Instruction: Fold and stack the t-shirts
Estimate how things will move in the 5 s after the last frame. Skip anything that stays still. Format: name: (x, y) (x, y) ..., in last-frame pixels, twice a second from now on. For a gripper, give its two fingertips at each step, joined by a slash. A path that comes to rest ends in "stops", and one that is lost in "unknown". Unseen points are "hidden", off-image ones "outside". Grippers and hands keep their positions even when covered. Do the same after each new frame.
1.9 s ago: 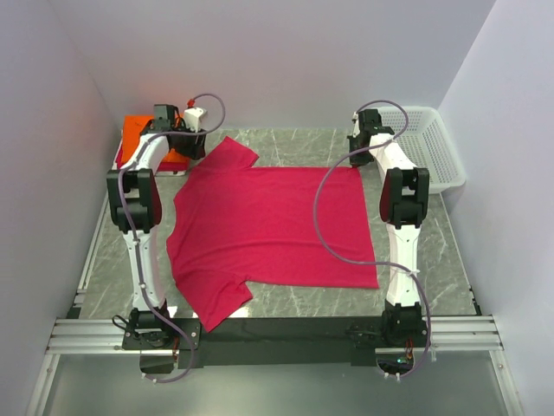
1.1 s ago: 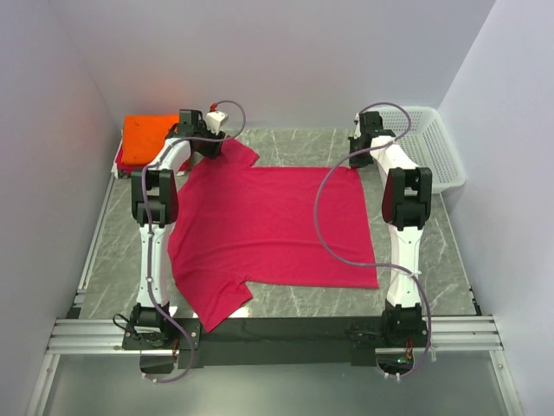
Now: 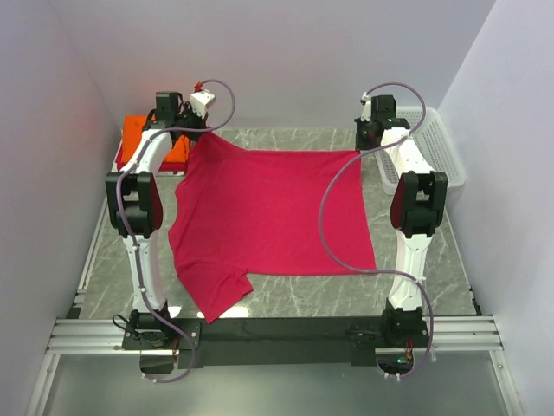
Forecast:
crimson t-shirt: (261, 217) (261, 219) (261, 232) stops
robot's left gripper: (208, 131)/(208, 131) (203, 147)/(203, 147) (200, 186)/(200, 186) (200, 215)/(200, 215) (198, 220)/(201, 222) (193, 192)/(199, 198) (197, 200)/(201, 202) (204, 207)/(204, 207) (213, 243)/(213, 244) (219, 214)/(225, 225) (232, 214)/(234, 218)
robot's right gripper: (357, 149)/(357, 149) (359, 153)/(359, 153) (359, 175)/(359, 175) (358, 182)/(358, 182) (358, 186)/(359, 186) (355, 187)/(362, 185) (344, 190)/(350, 188) stops

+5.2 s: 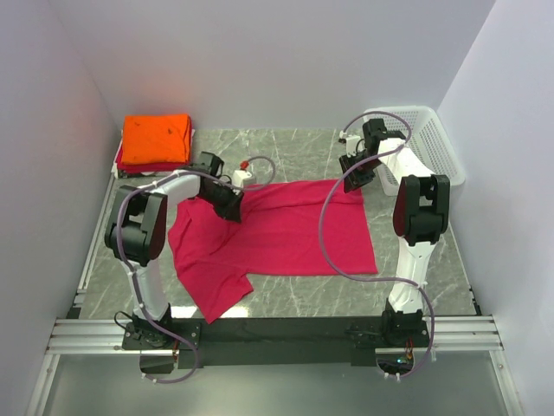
crimson t-shirt: (261, 236) (261, 236) (261, 236) (261, 236) (261, 236) (261, 234) (262, 227) (263, 220) stops
robot's left gripper: (241, 221)/(241, 221) (220, 201)/(225, 209) (187, 178)/(196, 180) (185, 184)/(187, 184) (177, 185)/(182, 185) (182, 179)/(188, 180) (194, 203)/(199, 204) (197, 187)/(203, 187) (178, 193)/(188, 202) (177, 241)/(183, 252) (180, 252)/(184, 264)
robot's right gripper: (345, 192)/(351, 190) (345, 191)/(350, 190) (346, 187)/(349, 186) (346, 186)/(349, 186) (347, 188)/(351, 186) (347, 185)/(351, 184) (350, 195)/(353, 193) (349, 179)/(353, 177) (355, 206)/(367, 196) (361, 260)/(367, 250) (367, 257)/(368, 255)

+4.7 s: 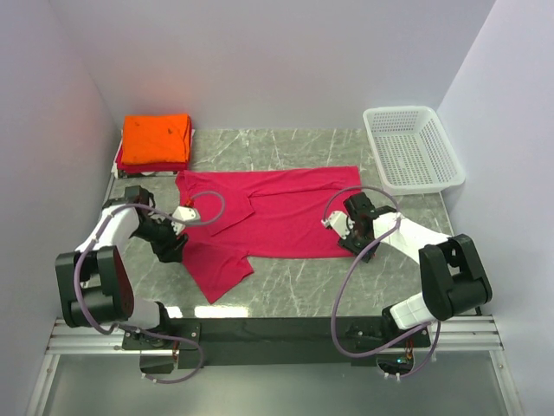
crimson t-shirt: (263, 220) (263, 220) (263, 220) (263, 222) (264, 214) (264, 208) (264, 207) stops
robot's left gripper: (178, 247)/(182, 260) (185, 249)/(188, 261) (187, 259)/(187, 260) (180, 263)/(180, 263) (179, 236)/(179, 236) (183, 215)/(183, 215) (184, 210)/(184, 210) (181, 204)/(185, 211) (194, 219)/(198, 228) (207, 238)/(212, 248) (209, 239)/(209, 239)
robot's right gripper: (364, 259)/(369, 251) (368, 255)/(368, 255) (368, 254)/(368, 254) (376, 251)/(376, 251) (373, 225)/(373, 225) (366, 207)/(366, 207) (364, 202)/(364, 202) (363, 204)/(367, 197) (359, 195)/(362, 192) (351, 214)/(354, 213) (351, 215)/(354, 213)

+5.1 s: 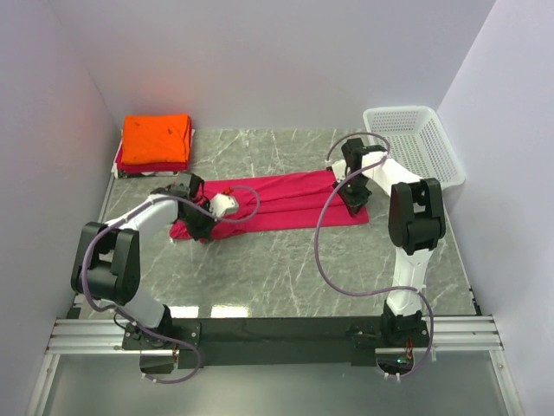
crimson t-shirt: (267, 204) (267, 203) (266, 201) (267, 201) (267, 202) (267, 202) (267, 202) (267, 202) (267, 202) (268, 202) (282, 229)
robot's left gripper: (208, 236)/(208, 236) (208, 188)/(208, 188) (204, 168)/(204, 168) (207, 182)/(207, 182) (207, 213)/(208, 217) (211, 187)/(215, 193) (224, 190)/(227, 194) (238, 195)/(241, 199) (235, 198)/(240, 206) (202, 191)/(210, 194) (208, 213)/(212, 214)
robot's right gripper: (352, 215)/(354, 213) (353, 211)/(358, 208) (353, 194)/(356, 192) (351, 199)/(354, 197) (352, 201)/(355, 199) (351, 201)/(354, 199) (351, 201)/(354, 199) (351, 201)/(354, 199) (346, 188)/(349, 187) (335, 198)/(336, 197) (343, 257)/(344, 257)

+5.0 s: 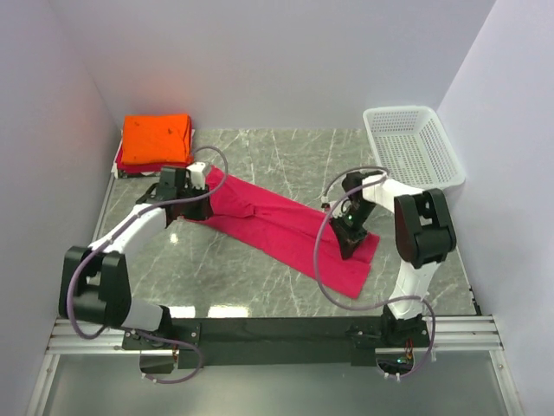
crimson t-shirt: (282, 229) (284, 229) (286, 210) (282, 209) (273, 227) (272, 226) (268, 213) (264, 201) (263, 200) (263, 213) (263, 213)
robot's left gripper: (208, 213)/(212, 214) (220, 203)/(221, 203) (235, 158)/(242, 161) (226, 156)/(233, 159) (242, 181)/(247, 182) (259, 192)/(264, 192) (255, 167)/(262, 167) (240, 175)/(252, 178) (204, 165)/(217, 172) (204, 232)/(209, 246) (227, 282)/(223, 298)
robot's right gripper: (343, 257)/(344, 257) (345, 238)/(345, 238) (341, 237)/(341, 237) (323, 252)/(323, 252) (305, 281)/(308, 280) (316, 249)/(319, 248) (317, 239)/(319, 238) (303, 233)/(305, 232) (291, 258)/(292, 258) (289, 277)/(291, 273) (310, 297)/(307, 283)

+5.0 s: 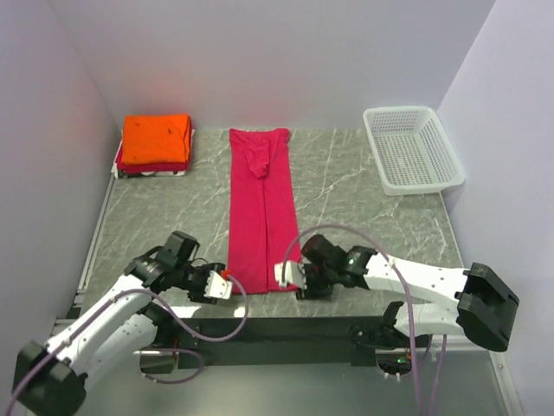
crimson t-shirt: (263, 213) (263, 213) (263, 213) (263, 215) (262, 200) (262, 192) (262, 188) stops
robot's left gripper: (225, 281)/(221, 298) (234, 285)/(229, 299) (234, 287)/(234, 289) (237, 283)/(237, 283) (234, 244)/(234, 244) (234, 211)/(234, 211) (231, 195)/(231, 195) (228, 180)/(229, 188) (220, 207)/(223, 218) (230, 236)/(231, 250) (233, 233)/(233, 235)
robot's right gripper: (309, 296)/(307, 281) (302, 292)/(298, 280) (294, 284)/(294, 284) (299, 285)/(299, 285) (302, 246)/(302, 246) (296, 210)/(296, 210) (291, 192)/(291, 192) (291, 181)/(291, 174) (295, 201)/(296, 190) (293, 233)/(293, 222) (296, 231)/(296, 231)

